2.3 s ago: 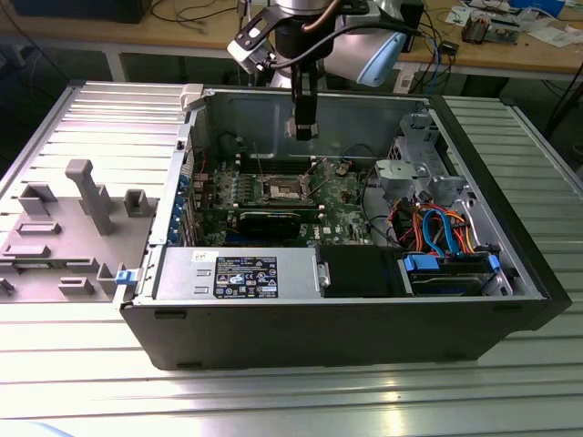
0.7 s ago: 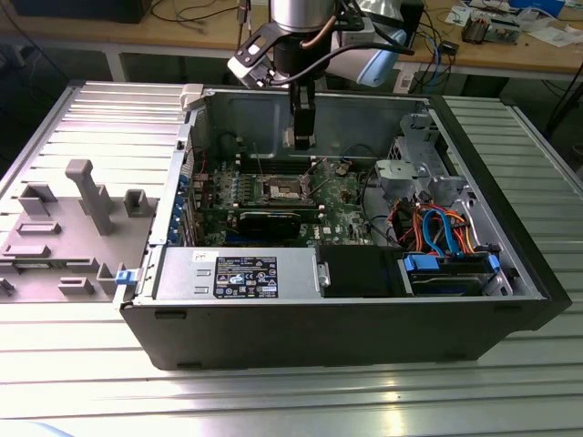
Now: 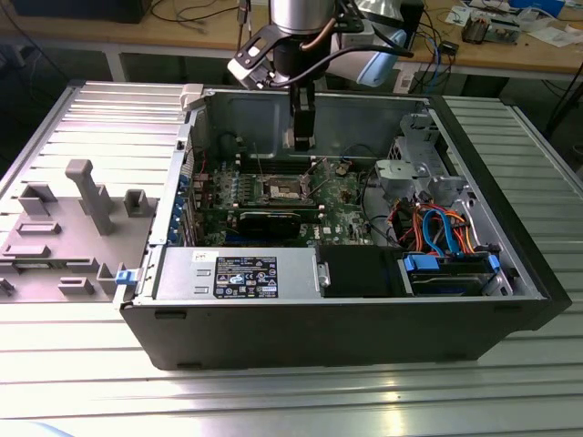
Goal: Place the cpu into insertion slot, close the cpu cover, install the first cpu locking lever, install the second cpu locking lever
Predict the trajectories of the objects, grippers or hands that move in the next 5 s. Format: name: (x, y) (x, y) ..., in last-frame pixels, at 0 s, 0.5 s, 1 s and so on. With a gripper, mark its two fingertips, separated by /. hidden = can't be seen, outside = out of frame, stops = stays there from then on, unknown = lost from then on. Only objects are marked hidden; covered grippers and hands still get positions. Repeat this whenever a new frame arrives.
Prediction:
silver square CPU: (300, 139) (299, 141) (299, 143) (299, 144) (299, 144) (298, 147) (298, 151) (297, 154) (296, 160) (293, 167) (289, 173)
gripper: (301, 149)/(299, 131) (301, 150)/(299, 133) (300, 153)/(299, 135) (300, 153)/(299, 136) (300, 153)/(299, 136) (300, 156)/(298, 138) (299, 161)/(298, 144) (298, 166)/(297, 148) (297, 169)/(296, 152) (295, 176)/(293, 158) (292, 182)/(290, 165)

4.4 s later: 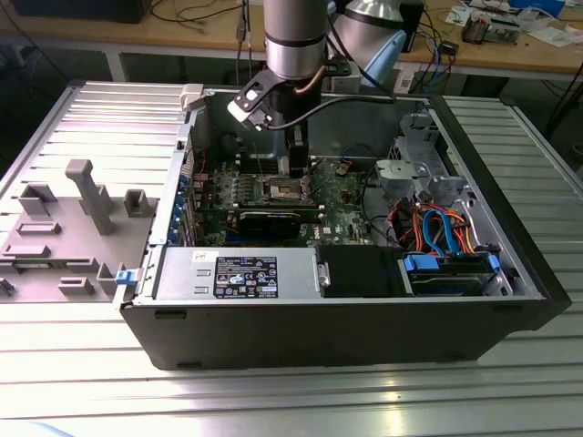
silver square CPU: (294, 166) (290, 171) (288, 176) (287, 178) (286, 180) stops
gripper: (295, 175)/(293, 157) (293, 181)/(291, 163) (288, 186)/(286, 169) (287, 190)/(286, 173) (287, 191)/(286, 174) stops

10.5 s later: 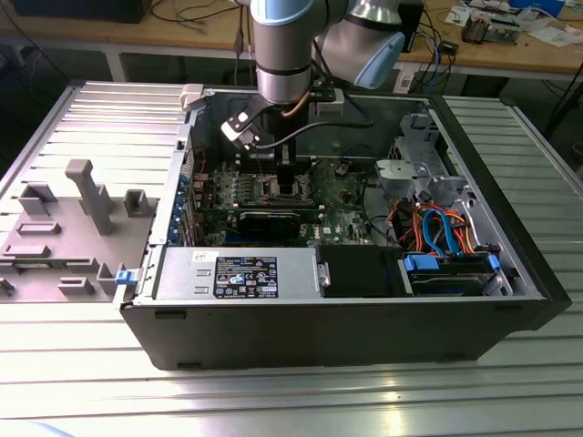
gripper: (286, 192)/(285, 174) (285, 187)/(284, 177) (283, 181)/(283, 180) stops

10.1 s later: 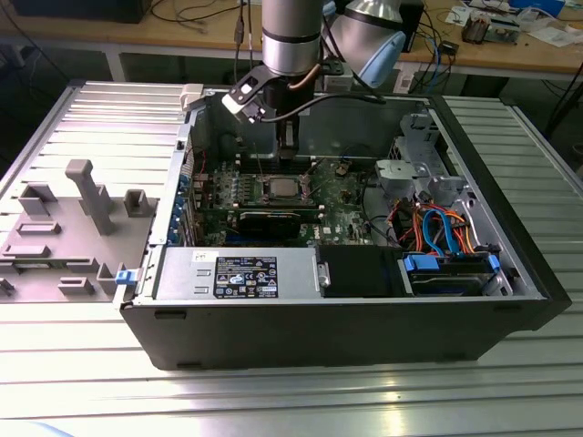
gripper: (285, 166)/(285, 166) (285, 164)/(285, 164) (285, 163)/(285, 163) (286, 163)/(286, 163) (286, 163)/(286, 163) (286, 163)/(286, 163) (287, 158)/(286, 158) (287, 157)/(287, 157) (291, 157)/(291, 157) (296, 157)/(296, 157) (297, 157)/(297, 157)

